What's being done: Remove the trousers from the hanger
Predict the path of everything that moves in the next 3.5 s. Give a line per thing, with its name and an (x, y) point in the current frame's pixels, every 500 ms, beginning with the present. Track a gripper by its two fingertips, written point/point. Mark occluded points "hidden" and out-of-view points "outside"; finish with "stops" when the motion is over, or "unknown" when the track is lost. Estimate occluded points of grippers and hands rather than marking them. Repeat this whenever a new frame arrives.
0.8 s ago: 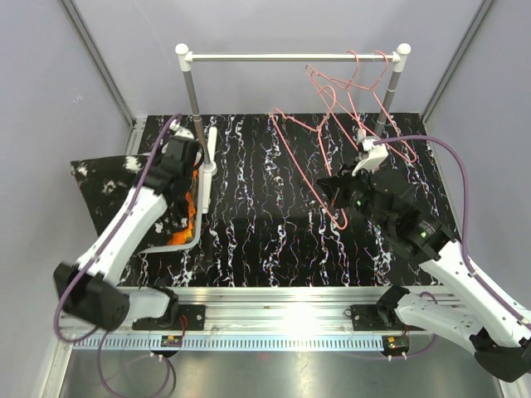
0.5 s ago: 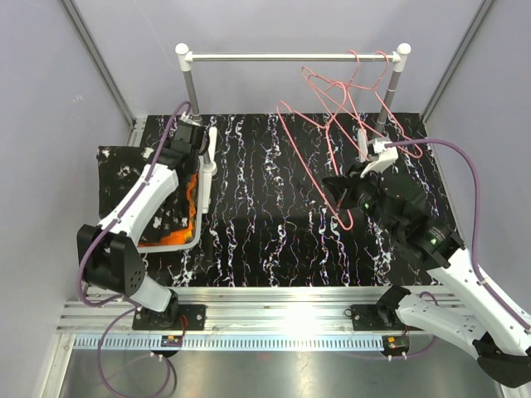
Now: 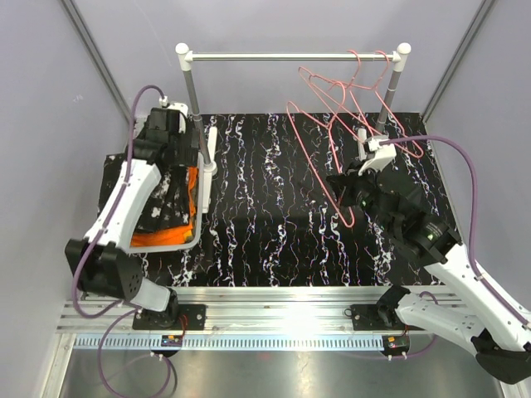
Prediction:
black and white patterned trousers: (145, 191) (153, 193) (154, 198) (148, 197) stops
pink wire hanger: (324, 152) (322, 130) (331, 108) (327, 114) (323, 112) stops
robot's left gripper: (157, 155)/(188, 158) (129, 185)/(154, 169) (144, 202)/(163, 182) (120, 191)/(147, 171) (124, 197)/(161, 191) (120, 218)/(157, 215) stops
robot's right gripper: (330, 177)/(330, 177) (327, 156)/(327, 156) (333, 125)/(333, 125) (326, 133)/(329, 134) (332, 133)/(362, 135) (378, 187)/(413, 189) (384, 206)/(420, 208) (384, 205)/(420, 207)

